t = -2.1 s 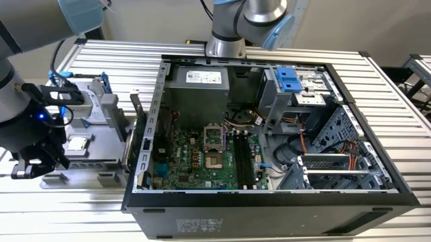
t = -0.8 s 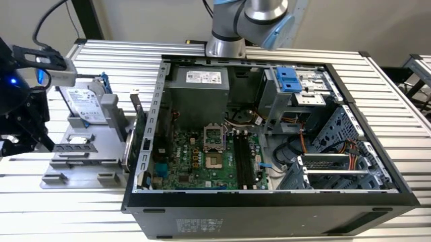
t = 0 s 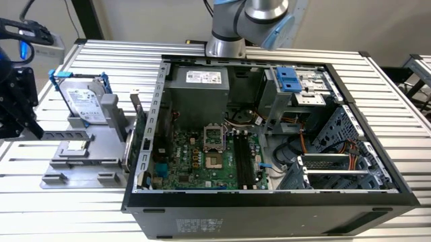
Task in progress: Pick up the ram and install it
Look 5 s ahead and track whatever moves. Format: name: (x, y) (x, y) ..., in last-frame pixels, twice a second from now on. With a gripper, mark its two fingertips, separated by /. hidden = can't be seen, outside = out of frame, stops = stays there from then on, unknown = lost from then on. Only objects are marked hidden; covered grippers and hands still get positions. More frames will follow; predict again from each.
RAM stick: (47, 135) (42, 128) (37, 122) (31, 115) (26, 108) (38, 108) (50, 109) (62, 109) (72, 109) (82, 109) (91, 110)
gripper: (35, 136)/(35, 136) (27, 127)/(27, 127) (18, 117)/(18, 117) (9, 107)/(9, 107) (9, 107)/(9, 107) (16, 106)/(16, 106) (31, 107)/(31, 107) (48, 107)/(48, 107) (64, 107)/(64, 107) (76, 108)/(76, 108) (82, 108)/(82, 108)

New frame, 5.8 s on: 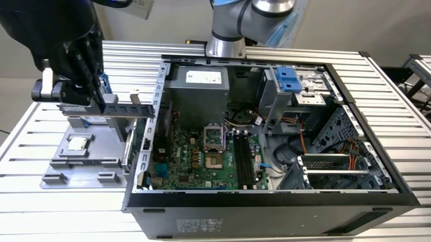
RAM stick: (106, 110) (115, 110) (126, 110) (139, 110) (151, 110) (162, 110) (173, 110) (184, 110) (194, 110) (205, 110) (216, 111)
gripper: (96, 108)/(96, 108) (104, 108)/(104, 108) (115, 108)/(115, 108) (129, 109)/(129, 109) (142, 109)/(142, 109) (153, 109)/(153, 109) (164, 109)/(164, 109) (174, 109)/(174, 109) (185, 109)/(185, 109) (196, 110)/(196, 110) (207, 110)/(207, 110)

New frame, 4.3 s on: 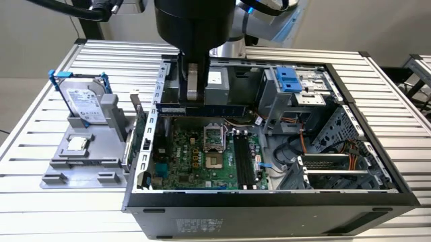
RAM stick: (201, 110) (211, 111) (222, 111) (233, 111) (243, 111) (254, 111) (263, 112) (269, 112) (275, 112) (279, 112) (281, 112)
gripper: (192, 110)/(192, 110) (203, 110)/(203, 110) (213, 110)/(213, 110) (223, 110)/(223, 110) (232, 110)/(232, 110) (244, 111)/(244, 111) (252, 111)/(252, 111) (259, 111)/(259, 111) (266, 112)/(266, 112) (270, 112)/(270, 112) (272, 112)/(272, 112)

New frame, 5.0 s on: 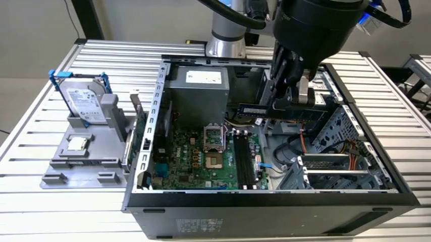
RAM stick: (281, 112) (281, 112) (281, 110) (279, 104) (277, 100) (276, 97) (273, 89) (271, 85) stops
gripper: (272, 112)/(272, 112) (272, 112)/(272, 112) (272, 111)/(272, 111) (270, 104)/(270, 104) (268, 99)/(268, 99) (267, 97)/(267, 97) (264, 90)/(264, 90) (263, 84)/(263, 84) stops

